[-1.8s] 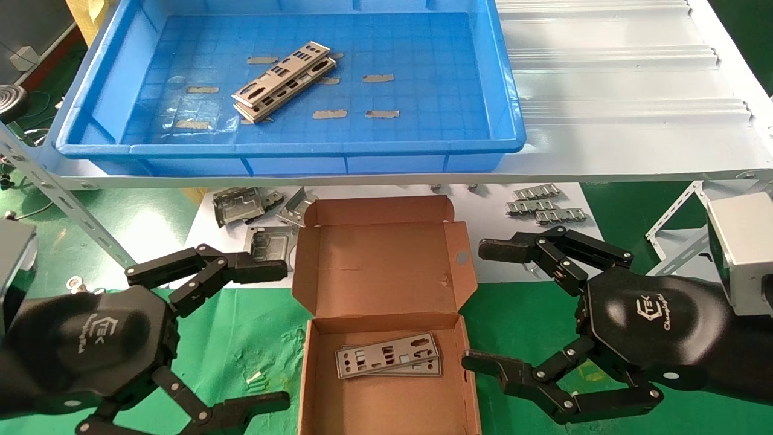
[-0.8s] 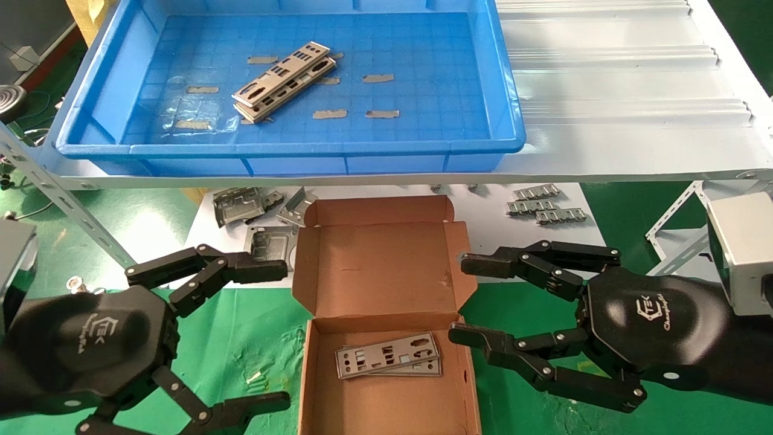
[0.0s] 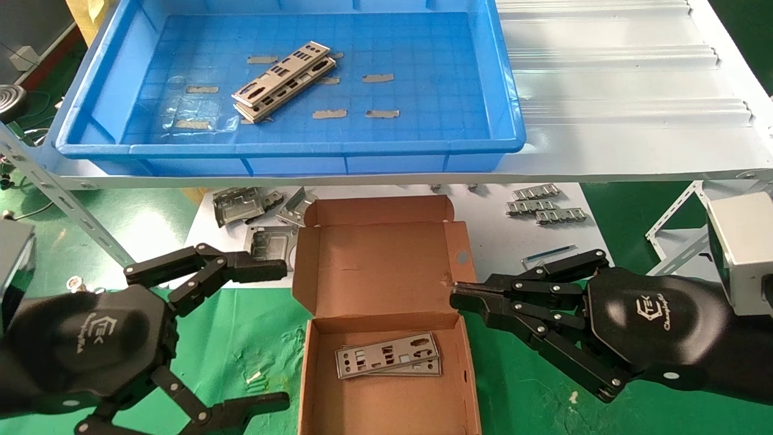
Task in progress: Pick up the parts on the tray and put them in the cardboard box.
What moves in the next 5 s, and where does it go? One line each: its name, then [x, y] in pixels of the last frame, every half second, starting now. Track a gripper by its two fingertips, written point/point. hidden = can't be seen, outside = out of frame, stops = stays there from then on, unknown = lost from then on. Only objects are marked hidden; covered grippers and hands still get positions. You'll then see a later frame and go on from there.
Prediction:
perforated metal I/O plate: [281, 74] [281, 74] [281, 74] [281, 74] [281, 74] [281, 74] [282, 73] [282, 70] [279, 58] [274, 33] [310, 52]
perforated metal I/O plate: [285, 85] [285, 85] [285, 85] [285, 85] [285, 85] [285, 85] [285, 85] [285, 85] [292, 92] [310, 109] [319, 117]
robot's left gripper: [282, 372]/[280, 269] [313, 169]/[289, 100] [327, 64]/[294, 22] [307, 51]/[269, 25] [308, 66]/[271, 43] [312, 73]/[275, 52] [316, 76]/[281, 57] [310, 73]/[284, 59] [298, 52]/[288, 46] [289, 12]/[286, 10] [330, 15]/[328, 12]
robot's right gripper: [450, 302]/[452, 287] [450, 297]/[451, 292] [450, 297]/[451, 292] [450, 297]/[451, 292] [450, 300]/[451, 290] [451, 316]/[456, 275] [460, 344]/[468, 256] [468, 358]/[477, 248] stops

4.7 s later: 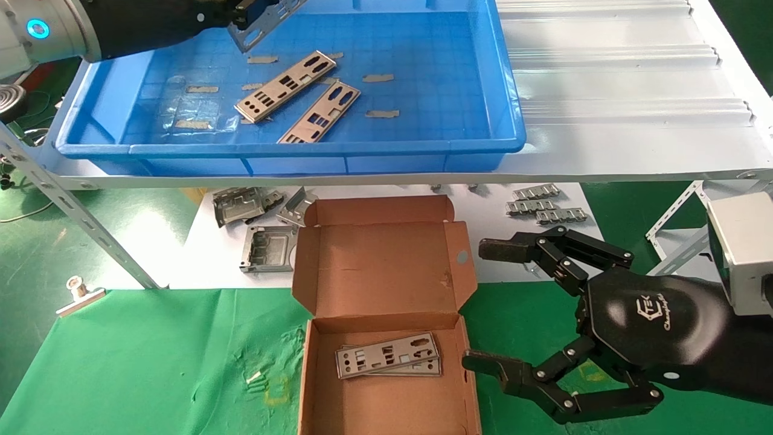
perforated metal I/O plate: [271, 11] [337, 80] [372, 257] [382, 318] [385, 352] [379, 346] stops
robot's left gripper: outside [347, 63]/[346, 60] [362, 229]/[362, 225] [383, 327]/[383, 324] [392, 358]/[392, 355] [394, 354]/[393, 348] [402, 373]/[396, 347] [407, 411]/[392, 344] [395, 416]/[379, 333] [368, 402]/[355, 315] [339, 391]/[329, 300]

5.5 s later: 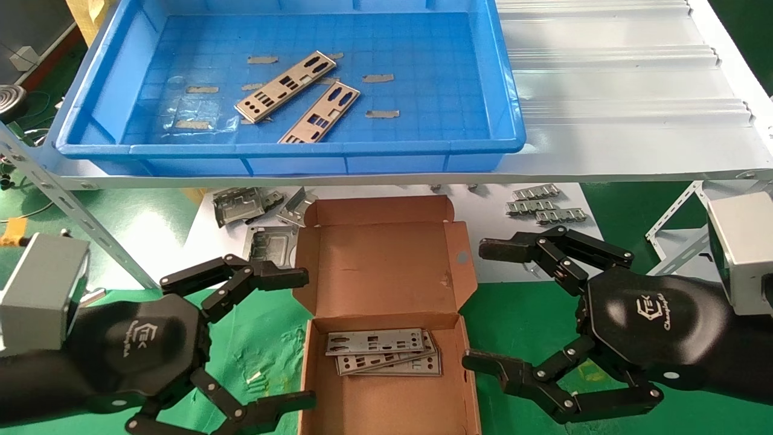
robot's left gripper: [307, 387]/[302, 289] [279, 389]/[279, 284] stops

